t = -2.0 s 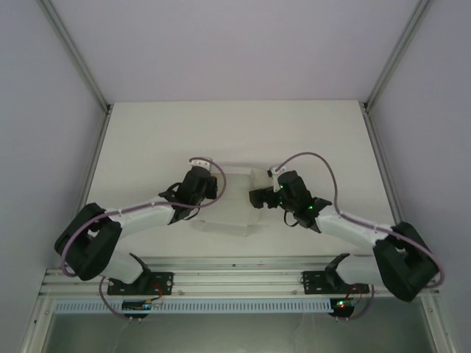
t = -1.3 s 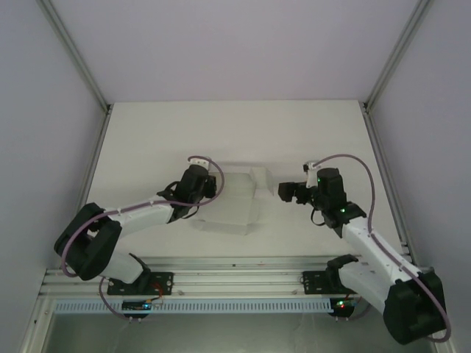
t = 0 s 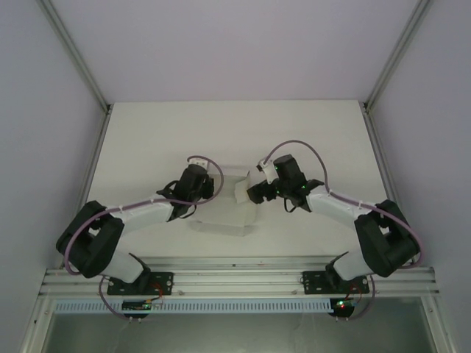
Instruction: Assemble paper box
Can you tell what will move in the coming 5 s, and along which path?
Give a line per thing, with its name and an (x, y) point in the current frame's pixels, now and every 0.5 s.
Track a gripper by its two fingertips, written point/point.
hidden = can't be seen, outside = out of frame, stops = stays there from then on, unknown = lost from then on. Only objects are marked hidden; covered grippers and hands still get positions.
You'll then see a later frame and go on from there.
white paper box: (225, 199) (228, 198) (230, 197) (235, 193) (237, 191) (238, 190) (235, 192) (233, 192) (230, 193) (225, 197) (220, 201)
robot's left gripper: (210, 178)/(210, 178) (213, 177)/(213, 177) (215, 178)/(215, 178) (213, 177)/(214, 177) (213, 175)/(214, 175) (215, 175)/(216, 174) (216, 175)/(217, 175) (213, 176)/(213, 176) (213, 177)/(213, 177) (218, 174)/(218, 175) (221, 179)/(221, 180)
robot's right gripper: (250, 188)/(268, 177) (254, 190)/(268, 180) (247, 184)/(255, 178) (254, 172)/(256, 171) (258, 168)/(260, 168) (261, 168)/(262, 168) (258, 171)/(261, 170) (242, 180)/(265, 172) (246, 179)/(269, 169) (265, 180)/(289, 173) (283, 188)/(308, 185)

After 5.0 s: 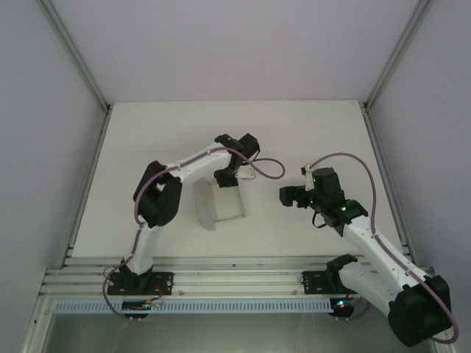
white paper box: (220, 201) (229, 198) (227, 197) (227, 195) (227, 193) (217, 182) (233, 182) (234, 182) (235, 181) stops
robot's left gripper: (224, 177)/(224, 178) (235, 174)/(234, 181) (239, 158)/(240, 183) (191, 125)/(217, 136) (156, 174)/(183, 170) (152, 177)/(179, 171) (151, 176)/(178, 170) (175, 175)/(200, 178) (200, 161)/(216, 171) (211, 165)/(213, 167) (212, 162)/(212, 162)
robot's right gripper: (284, 188)/(309, 186) (285, 190)/(309, 188) (284, 190)/(308, 188) (272, 190)/(293, 185) (229, 180)/(243, 167) (234, 176)/(234, 175) (253, 187)/(253, 186) (249, 186)/(268, 184) (251, 162)/(266, 154) (253, 159)/(257, 157) (256, 160)/(256, 160)

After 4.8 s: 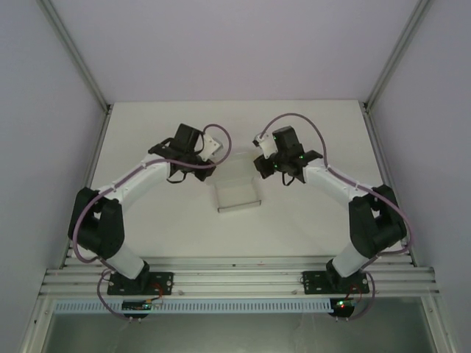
white paper box: (235, 181) (234, 169) (235, 167) (238, 170) (238, 175) (237, 181) (236, 188) (235, 190) (235, 192) stops
robot's left gripper: (213, 166)/(213, 166) (212, 155)/(212, 155) (214, 150)/(214, 150) (217, 161)/(217, 161) (216, 175)/(222, 176) (214, 179)/(226, 181) (206, 181)/(227, 186) (191, 156)/(218, 157) (195, 170)/(220, 169) (202, 192)/(221, 190) (213, 189)/(221, 188)
robot's right gripper: (256, 160)/(257, 160) (255, 154)/(255, 154) (253, 149)/(254, 149) (255, 160)/(255, 160) (254, 172)/(256, 172) (251, 179)/(259, 178) (245, 186)/(265, 181) (249, 165)/(275, 158) (247, 166)/(271, 161) (252, 190)/(276, 187) (251, 189)/(274, 188)

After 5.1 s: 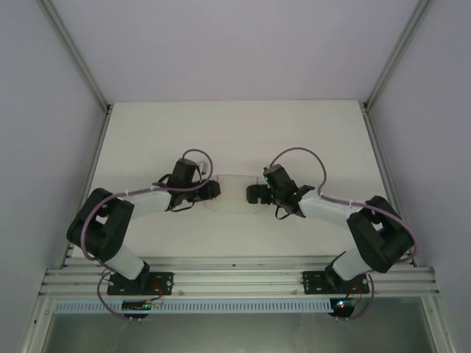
white paper box: (236, 194) (234, 194) (233, 192) (232, 188) (240, 184) (251, 183) (260, 182) (260, 184) (255, 188) (248, 191) (247, 193)
robot's left gripper: (214, 189)/(220, 188) (213, 188)/(214, 188) (213, 188)/(213, 188) (212, 188)/(213, 187) (204, 169)/(220, 169) (231, 173)/(244, 198) (238, 170)/(247, 196) (243, 176)/(247, 190) (244, 182)/(246, 193) (233, 192)/(234, 202) (234, 190)/(235, 200)
robot's right gripper: (251, 190)/(274, 189) (249, 189)/(270, 192) (242, 188)/(259, 195) (243, 182)/(249, 186) (252, 178)/(257, 182) (270, 165)/(274, 173) (271, 176)/(275, 184) (271, 176)/(275, 186) (279, 161)/(292, 180) (288, 151)/(305, 154) (266, 175)/(279, 166)

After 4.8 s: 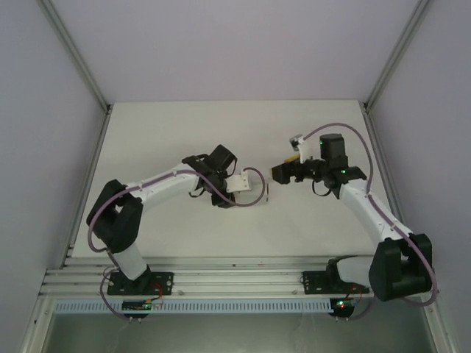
robot's left gripper: (233, 191)/(234, 201) (235, 189)/(237, 199) (236, 189)/(237, 198) (236, 189)/(238, 198) (236, 188)/(238, 198) (236, 188)/(238, 198) (236, 188)/(238, 198) (236, 184)/(240, 198) (236, 172)/(244, 196) (210, 163)/(231, 181) (209, 176)/(222, 182)
robot's right gripper: (271, 168)/(286, 160) (266, 179)/(277, 170) (271, 178)/(273, 176) (271, 177)/(271, 176) (270, 176)/(271, 176) (271, 177)/(271, 177) (270, 178)/(270, 178) (270, 182)/(270, 182) (270, 183)/(270, 182) (268, 181)/(268, 181) (267, 179)/(267, 179)

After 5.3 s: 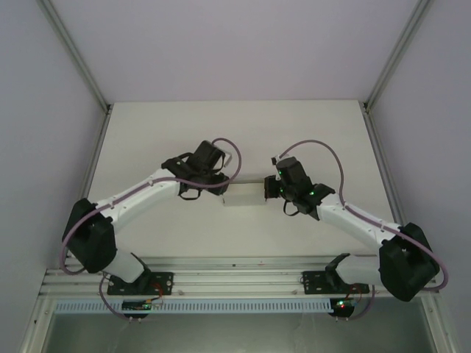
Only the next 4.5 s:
robot's left gripper: (218, 178)/(226, 181) (224, 177)/(224, 177) (224, 178)/(224, 178) (215, 182)/(224, 181) (214, 183)/(223, 185) (222, 183)/(222, 183) (223, 186)/(223, 186) (222, 184)/(222, 184) (220, 195)/(220, 195) (222, 193)/(222, 193)
robot's right gripper: (267, 180)/(267, 180) (267, 180)/(267, 180) (266, 181)/(267, 181) (266, 182)/(266, 182) (266, 183)/(266, 183) (266, 183)/(266, 183) (266, 184)/(266, 184) (266, 184)/(266, 184) (266, 186)/(266, 186) (262, 192)/(269, 190)

